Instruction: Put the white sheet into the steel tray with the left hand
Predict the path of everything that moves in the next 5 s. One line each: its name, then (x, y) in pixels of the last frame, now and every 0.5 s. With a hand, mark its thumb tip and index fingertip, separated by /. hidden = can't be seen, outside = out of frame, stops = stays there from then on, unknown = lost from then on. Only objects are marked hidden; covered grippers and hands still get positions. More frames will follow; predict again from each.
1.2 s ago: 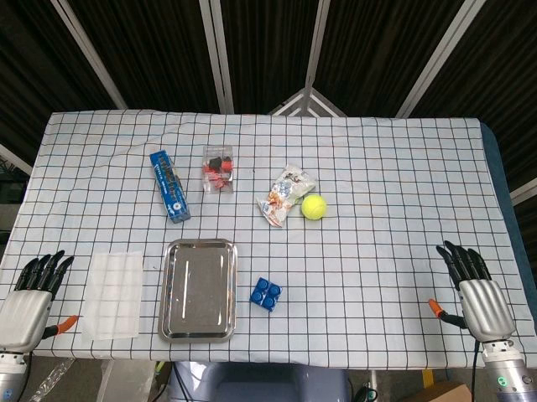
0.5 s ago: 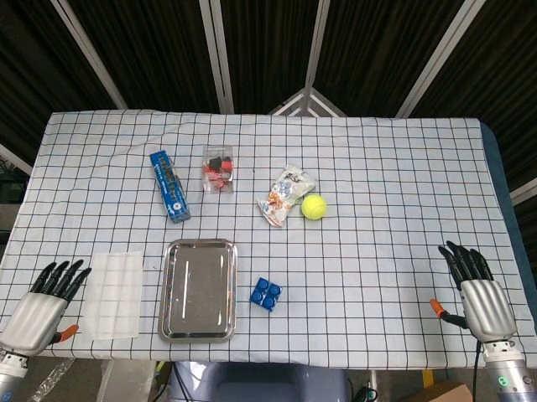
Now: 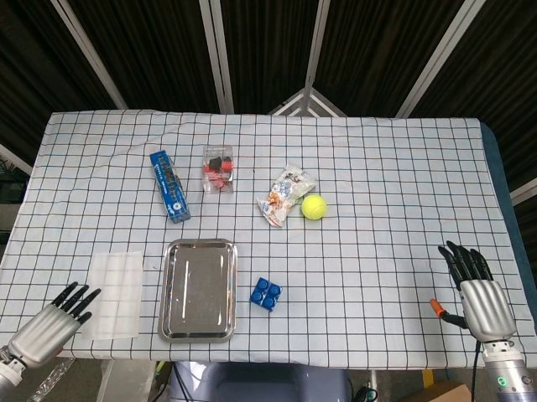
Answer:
white paper sheet: (114, 295) (114, 295) (114, 294) (113, 294) (113, 294) (114, 292) (116, 283) (139, 270) (178, 266) (194, 281) (200, 289)
left robot hand: (74, 333)/(91, 314) (85, 330)/(103, 314) (90, 328)/(107, 316) (95, 327)/(110, 318) (99, 326)/(111, 319) (101, 324)/(113, 318) (105, 313)/(116, 307) (131, 287)/(142, 278) (167, 284)/(178, 274) (180, 313)/(191, 305) (187, 323)/(199, 316)

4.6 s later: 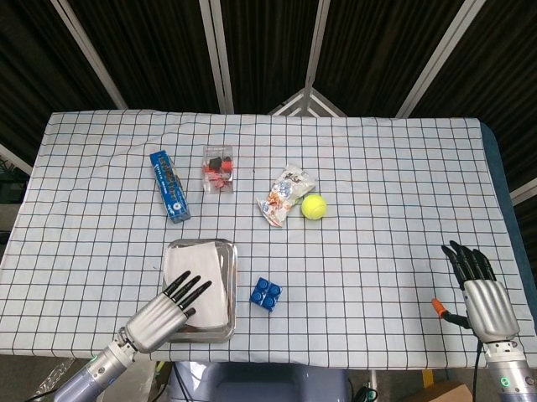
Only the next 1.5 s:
left robot hand: (184, 318)/(195, 311) (188, 324)/(200, 317) (183, 325)/(202, 310) (179, 326)/(204, 303)

